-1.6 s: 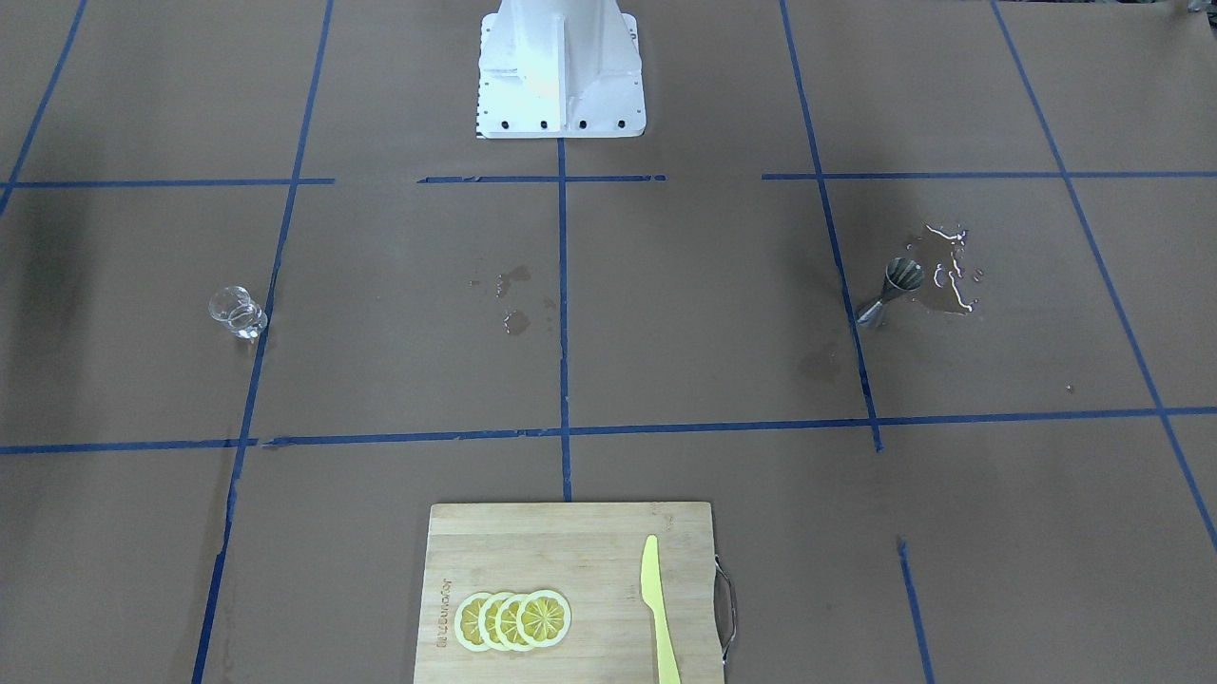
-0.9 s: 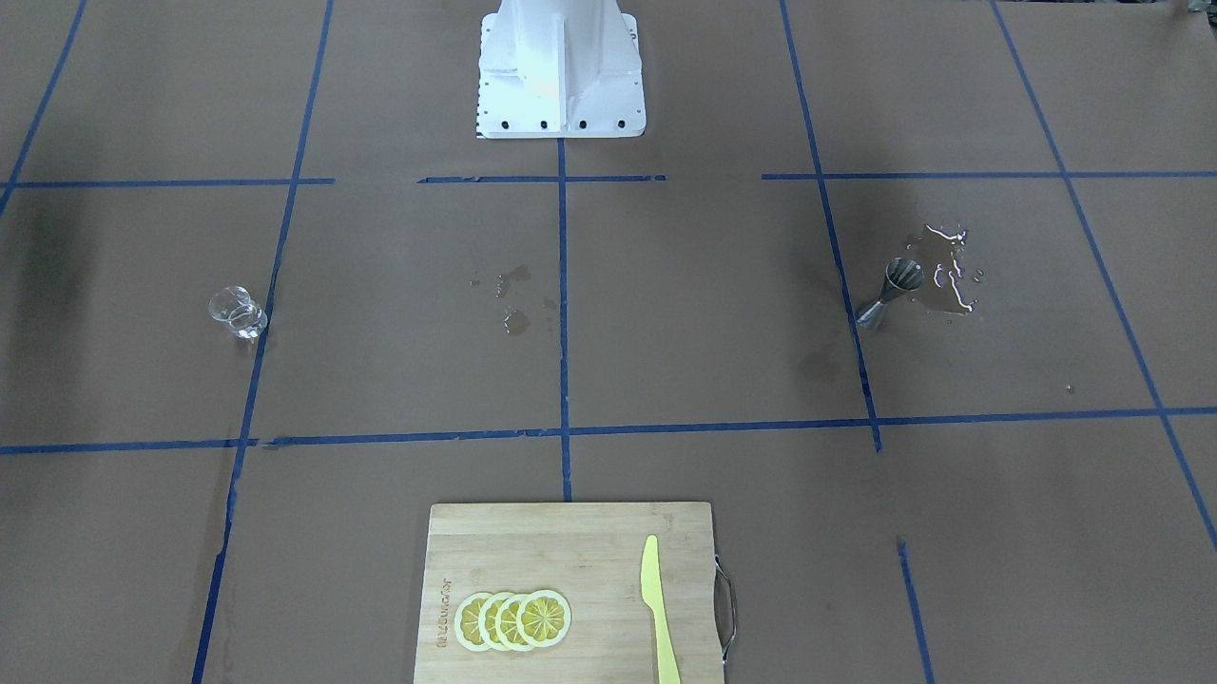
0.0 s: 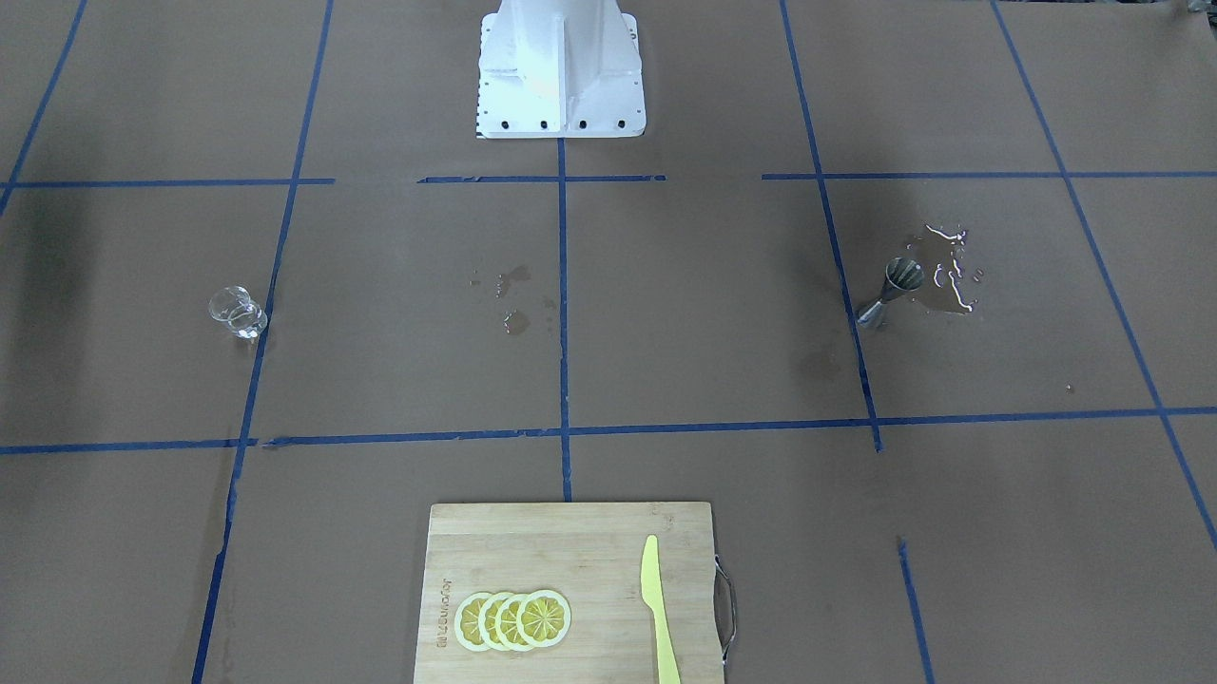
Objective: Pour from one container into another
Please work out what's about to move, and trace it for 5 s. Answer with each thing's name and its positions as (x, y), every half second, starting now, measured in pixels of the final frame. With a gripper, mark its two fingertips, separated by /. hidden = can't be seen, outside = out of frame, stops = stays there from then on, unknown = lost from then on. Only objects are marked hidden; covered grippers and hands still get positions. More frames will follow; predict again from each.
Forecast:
robot's left gripper: outside (1135, 328)/(1061, 303) (1032, 300)/(961, 277) (983, 272)/(912, 262) (953, 257)/(882, 254) (942, 269)/(875, 268) (932, 285)/(868, 286) (943, 301)/(880, 304) (945, 310)/(881, 314) (931, 312)/(872, 315) (910, 309)/(862, 311)

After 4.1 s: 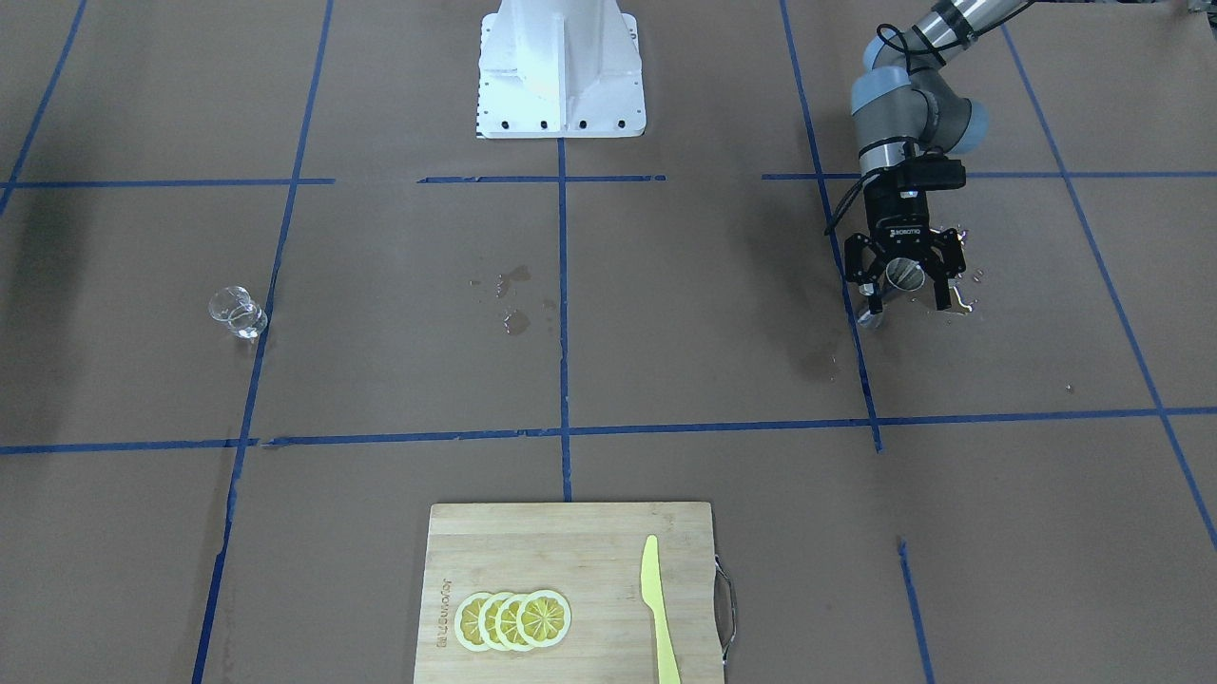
steel jigger: (890, 291) (890, 291) (890, 291) (890, 291) (890, 291) (890, 291) (896, 291) (887, 280) (871, 265) (846, 266) (817, 273)
robot's left gripper: (942, 311)/(879, 315) (925, 311)/(868, 313) (907, 308)/(862, 309) (904, 306)/(861, 306) (911, 304)/(868, 305) (906, 306)/(874, 307) (896, 308)/(882, 308) (896, 307)/(882, 307) (874, 283)/(859, 282) (834, 282)/(818, 280) (818, 292)/(802, 290)
robot's right gripper: outside outside outside outside outside outside outside outside outside (45, 322)/outside (167, 305)/(104, 332)

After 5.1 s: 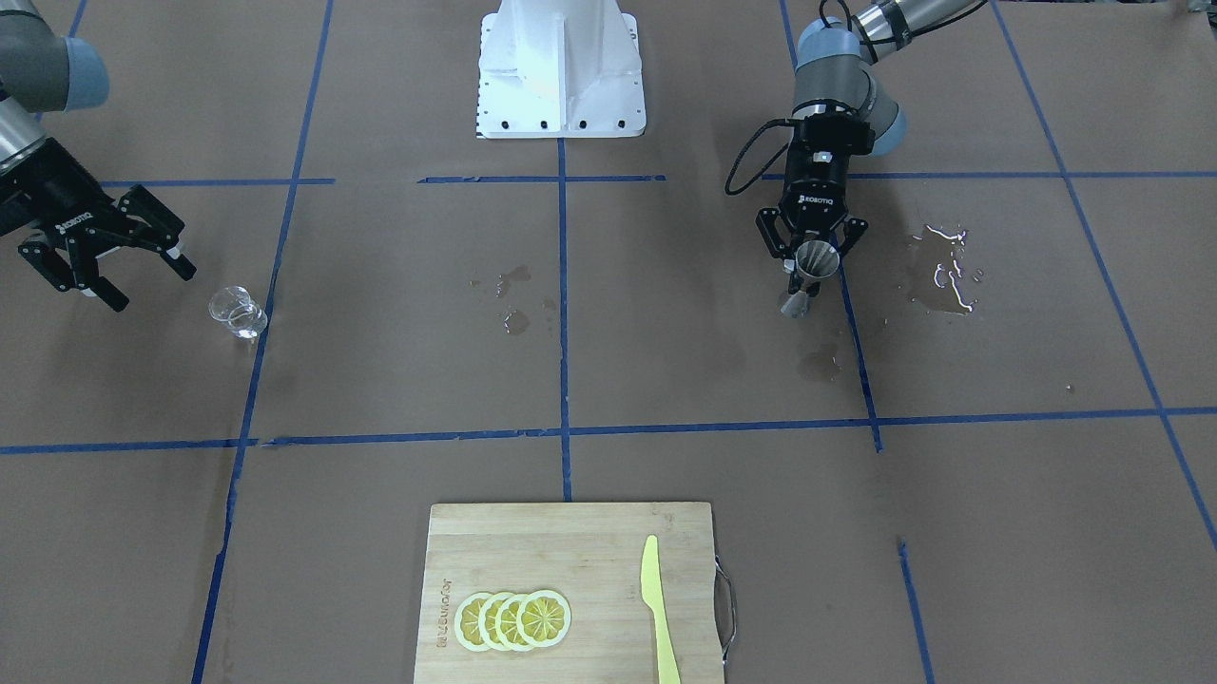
steel jigger: (808, 276) (792, 280) (778, 283) (772, 285) (769, 285) stops
robot's left gripper: (813, 296)/(797, 294) (790, 305)/(774, 303) (781, 305)/(764, 303) (775, 306)/(759, 303) (774, 307)/(758, 304) (770, 307)/(754, 304) stops
robot's right gripper: (187, 287)/(124, 315) (228, 271)/(155, 287) (271, 246)/(200, 254) (285, 269)/(216, 274) (294, 276)/(226, 281) (274, 300)/(206, 302) (281, 319)/(214, 319) (274, 323)/(218, 324) (269, 326)/(219, 326) stops

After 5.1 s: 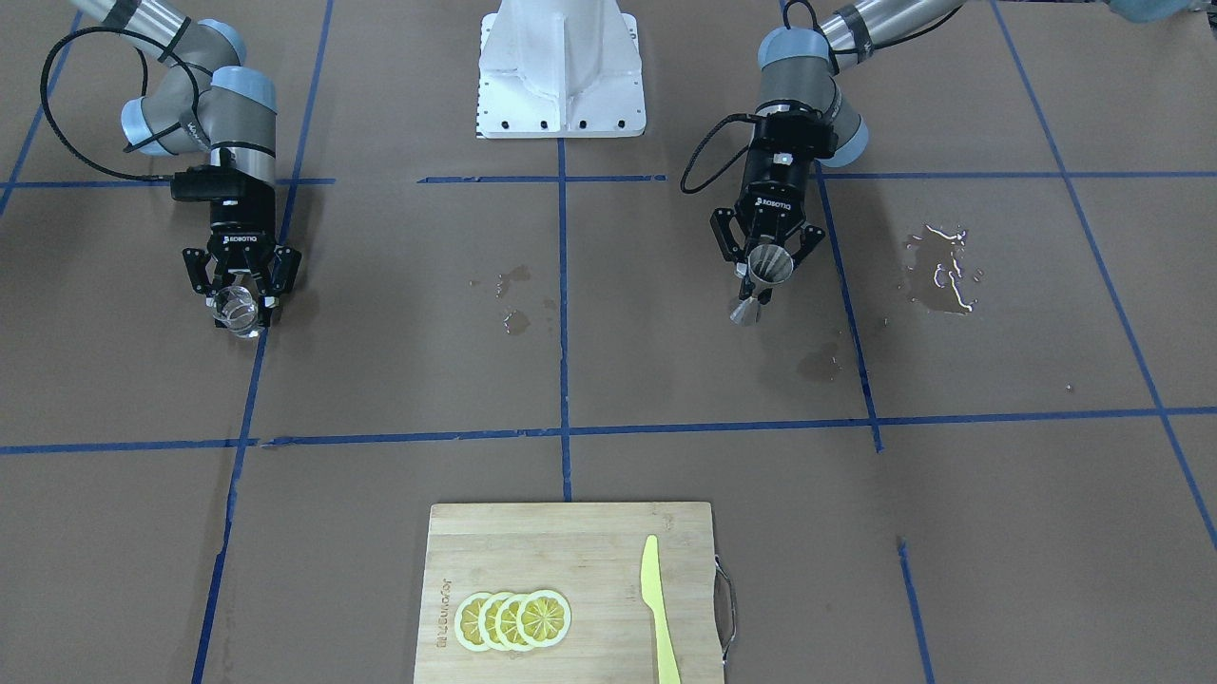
clear glass measuring cup: (240, 312) (257, 303) (289, 292) (349, 278) (386, 270) (423, 262) (450, 250) (469, 236) (477, 237) (484, 240) (492, 240)
steel jigger: (761, 281) (737, 283) (715, 289) (695, 302) (672, 304) (649, 305) (621, 301) (590, 294) (583, 295) stops
robot's left gripper: (763, 304)/(747, 301) (744, 304)/(727, 300) (719, 311)/(702, 306) (702, 325)/(685, 320) (676, 332)/(660, 327) (664, 337)/(648, 332) (621, 320)/(607, 312) (593, 316)/(579, 308) stops
robot's right gripper: (261, 332)/(224, 332) (264, 327)/(225, 328) (313, 321)/(270, 325) (371, 307)/(327, 314) (413, 295)/(368, 304) (452, 292)/(406, 302) (477, 279)/(429, 287) (496, 267)/(447, 274) (502, 269)/(455, 276) (504, 271)/(457, 277) (512, 272)/(466, 277)

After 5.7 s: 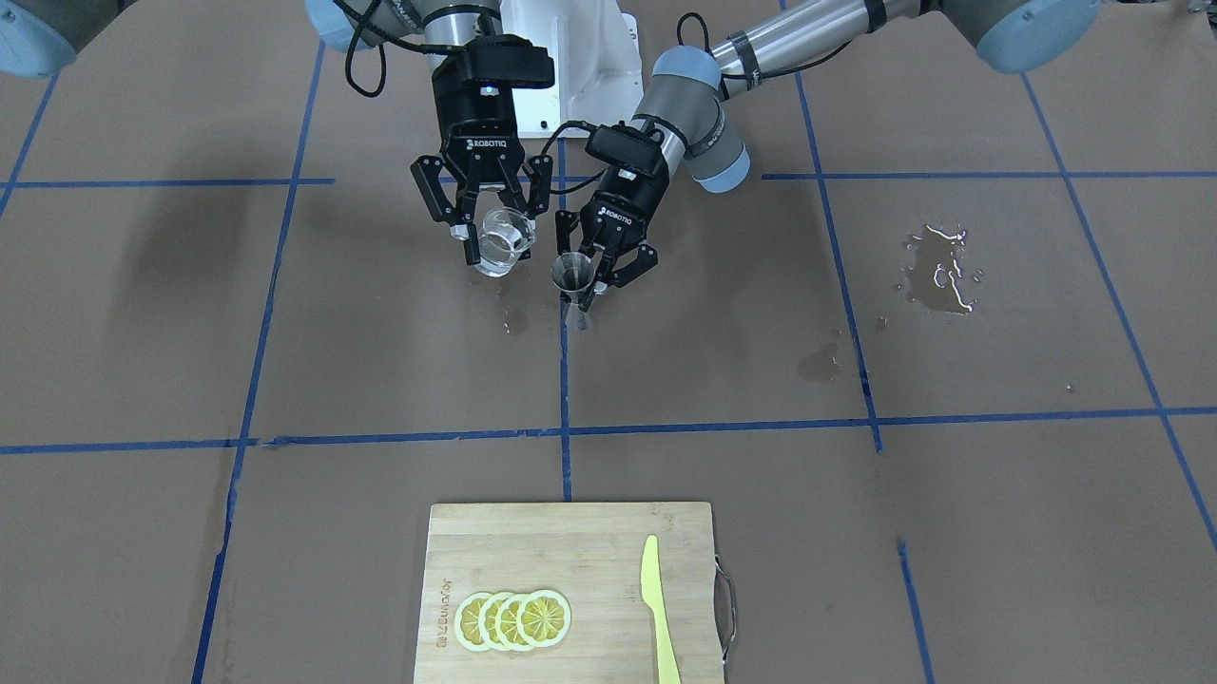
steel jigger: (576, 287) (567, 289) (558, 292) (552, 293) stops
robot's left gripper: (580, 310)/(566, 304) (568, 313)/(554, 306) (560, 314)/(546, 308) stops
robot's right gripper: (520, 272)/(476, 277) (527, 271)/(484, 275) (527, 273)/(485, 276) (527, 273)/(486, 276) (523, 274)/(486, 276) (518, 275)/(485, 277) (510, 275)/(480, 276) (505, 272)/(478, 272) (498, 271)/(473, 271) stops

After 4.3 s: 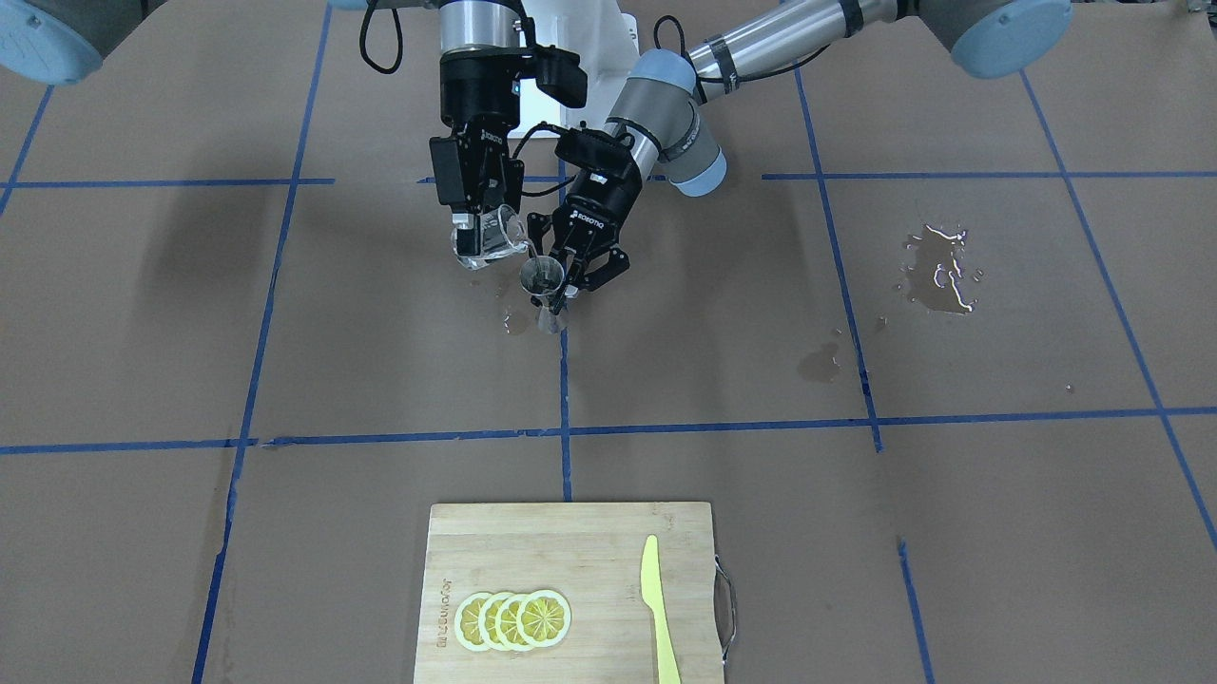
clear glass measuring cup: (491, 236) (489, 236) (489, 236) (490, 236) (490, 236) (489, 236) (471, 241) (440, 251) (396, 261) (378, 266) (372, 267)
steel jigger: (546, 293) (546, 291) (545, 290) (544, 289) (544, 289) (544, 289) (570, 286) (615, 282) (733, 284) (800, 296) (842, 312)
robot's left gripper: (551, 314)/(536, 307) (551, 313)/(536, 307) (550, 313)/(536, 306) (549, 312)/(535, 305) (549, 312)/(535, 305) (549, 311)/(535, 304) (551, 309)/(536, 302) (608, 306)/(593, 299) (739, 310)/(723, 304) (848, 315)/(831, 310) (889, 344)/(873, 338)
robot's right gripper: (494, 269)/(470, 269) (491, 269)/(470, 268) (493, 267)/(474, 267) (496, 265)/(479, 264) (492, 267)/(477, 265) (492, 268)/(475, 266) (497, 269)/(467, 267) (459, 283)/(416, 284) (408, 292)/(360, 294) (391, 297)/(342, 299) (387, 299)/(339, 302)

